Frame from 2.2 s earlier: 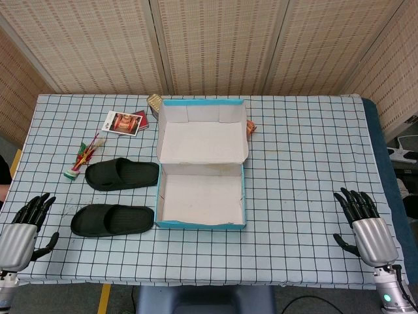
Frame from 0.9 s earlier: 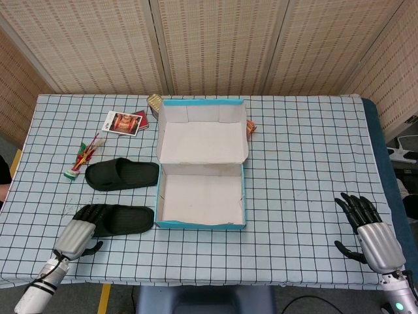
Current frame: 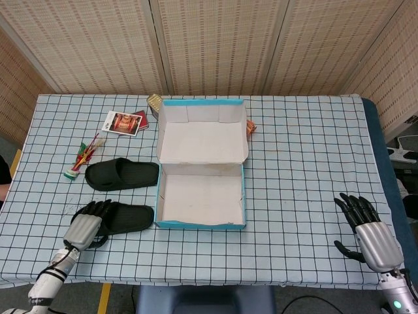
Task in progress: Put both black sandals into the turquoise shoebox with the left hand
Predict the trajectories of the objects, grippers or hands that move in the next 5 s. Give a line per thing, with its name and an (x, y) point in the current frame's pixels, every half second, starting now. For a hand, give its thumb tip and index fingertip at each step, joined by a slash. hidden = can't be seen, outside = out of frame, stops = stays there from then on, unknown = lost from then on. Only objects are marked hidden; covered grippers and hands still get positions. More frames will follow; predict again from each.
black sandal: (112, 218) (111, 218) (109, 212) (118, 200) (171, 188) (204, 181) (203, 180) (201, 185) (195, 189) (190, 191) (193, 193)
turquoise shoebox: (202, 164) (202, 164) (202, 164) (202, 164) (202, 164) (202, 164) (201, 165) (200, 166) (198, 167) (195, 168) (198, 170)
left robot hand: (106, 237)/(110, 201) (105, 235)/(108, 203) (103, 229)/(106, 199) (111, 218)/(115, 186) (159, 205)/(164, 172) (191, 197)/(201, 165) (192, 195)/(202, 165) (191, 199)/(200, 170) (187, 202)/(195, 174) (184, 202)/(191, 176) (187, 204)/(195, 177)

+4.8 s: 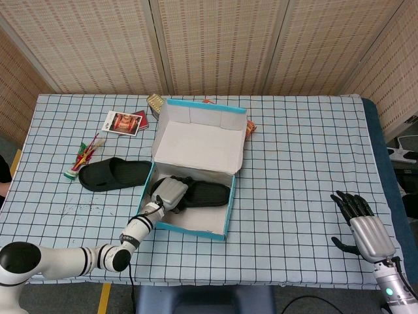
black sandal: (116, 174) (116, 174) (116, 174) (116, 174) (116, 174) (116, 174) (115, 172) (114, 170) (113, 161) (122, 153) (162, 183)
turquoise shoebox: (195, 169) (203, 172) stops
left robot hand: (184, 205)/(192, 179) (190, 204)/(201, 174) (191, 206)/(207, 177) (161, 188)/(181, 147) (121, 184)/(130, 147) (119, 188)/(125, 158) (115, 186)/(120, 156) (113, 184)/(116, 155) (112, 177)/(112, 147) (118, 170)/(120, 136) (151, 199)/(163, 164)
right robot hand: (332, 238)/(331, 195) (333, 239)/(332, 196) (332, 239)/(332, 196) (335, 239)/(334, 196) (329, 244)/(326, 201) (328, 244)/(326, 201) (328, 243)/(326, 200) (328, 243)/(325, 201) (328, 244)/(325, 201) (327, 245)/(323, 202) (325, 245)/(320, 203)

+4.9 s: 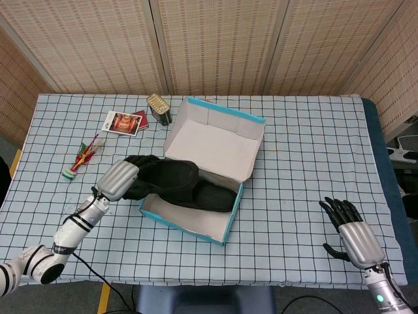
black sandal: (197, 194) (197, 194) (197, 194) (196, 193) (189, 189) (183, 188) (181, 188) (185, 191) (188, 192) (188, 192) (173, 207)
black sandal: (157, 177) (185, 207) (191, 210) (186, 207) (182, 204) (178, 203) (176, 205) (179, 207) (181, 205) (181, 205) (163, 231)
turquoise shoebox: (204, 170) (204, 170) (204, 170) (203, 169) (196, 166) (191, 165) (189, 165) (192, 168) (194, 169) (194, 169) (179, 189)
left robot hand: (145, 194)/(157, 158) (174, 219)/(188, 188) (181, 222)/(196, 192) (178, 220)/(189, 193) (174, 217)/(185, 191) (172, 216)/(183, 191) (171, 217)/(185, 193) (174, 221)/(190, 193) (173, 219)/(191, 189) (172, 220)/(187, 190) (165, 226)/(176, 204)

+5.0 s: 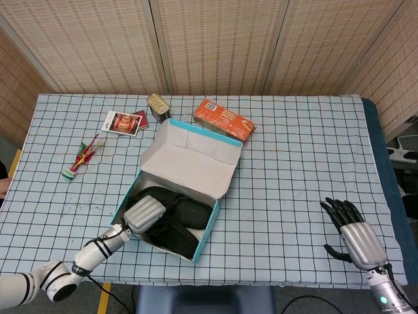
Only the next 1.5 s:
left robot hand: (165, 226)/(176, 204) (165, 226)/(179, 202) (165, 227)/(189, 193) (153, 230)/(178, 191)

